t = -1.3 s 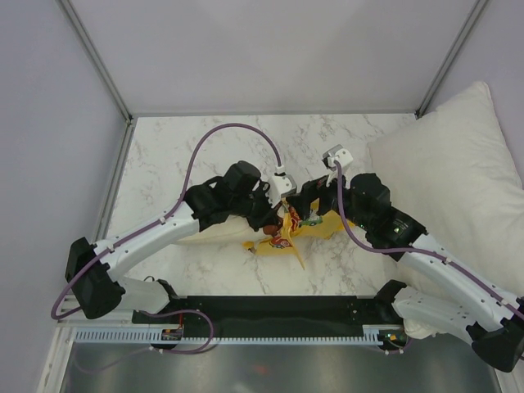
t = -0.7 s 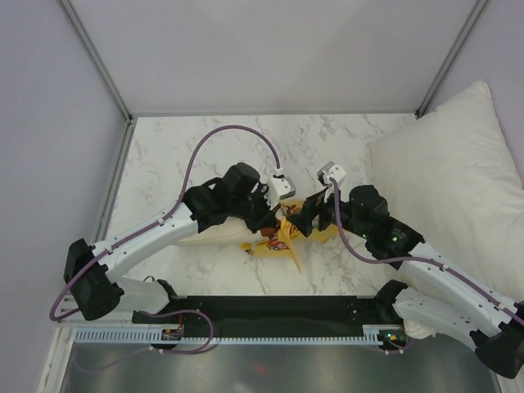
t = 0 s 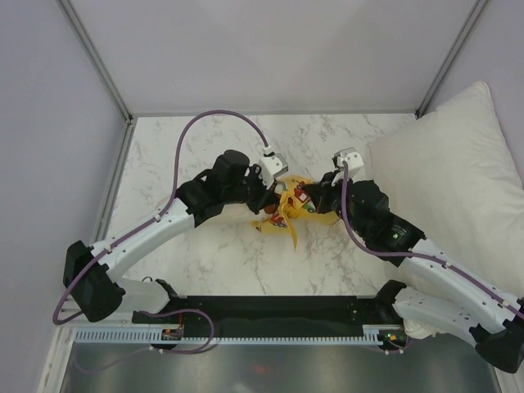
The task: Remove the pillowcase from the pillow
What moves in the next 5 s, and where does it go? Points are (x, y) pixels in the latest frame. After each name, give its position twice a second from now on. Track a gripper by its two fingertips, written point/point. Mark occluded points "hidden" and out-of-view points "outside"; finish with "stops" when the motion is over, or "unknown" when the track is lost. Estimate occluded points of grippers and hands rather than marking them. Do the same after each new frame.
small cream pillow: (228, 209) (215, 200) (213, 213) (213, 223) (213, 223) (213, 221) (215, 215) (220, 206) (226, 201) (231, 194) (226, 191)
yellow patterned pillowcase: (296, 208) (266, 183) (271, 197) (286, 217) (287, 219) (284, 216) (283, 203) (292, 190) (305, 183) (318, 181) (347, 187)
robot's left gripper: (275, 196)/(275, 197) (239, 183)/(239, 183) (243, 196)/(243, 197) (252, 210)/(252, 210) (252, 212)/(253, 213) (251, 214)/(252, 215) (254, 197)/(255, 198) (255, 189)/(256, 190) (256, 186)/(256, 187) (254, 184)/(255, 185) (233, 185)/(234, 186)
robot's right gripper: (310, 184)/(310, 184) (370, 173)/(370, 173) (334, 179)/(354, 172) (319, 186)/(343, 163) (297, 215)/(311, 190) (302, 216)/(302, 216) (327, 183)/(327, 183) (342, 168)/(342, 168) (357, 161)/(357, 161) (371, 160)/(371, 160) (411, 152)/(411, 152)

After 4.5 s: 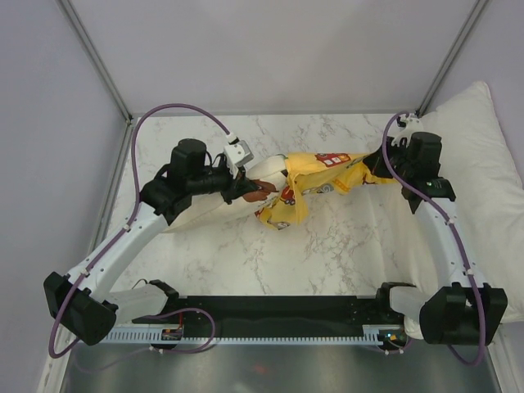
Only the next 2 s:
small cream pillow: (231, 195) (229, 190) (179, 204) (187, 210) (199, 214)
yellow patterned pillowcase: (315, 181) (347, 187) (350, 192) (342, 193) (336, 195)
robot's left gripper: (255, 184)/(255, 185) (239, 185)/(239, 186) (200, 177)/(201, 177) (189, 168)/(216, 180) (194, 149)/(223, 158)
robot's right gripper: (369, 160)/(369, 160) (407, 154)/(407, 154) (385, 147)/(385, 147) (350, 153)/(370, 153) (355, 152)/(385, 151)

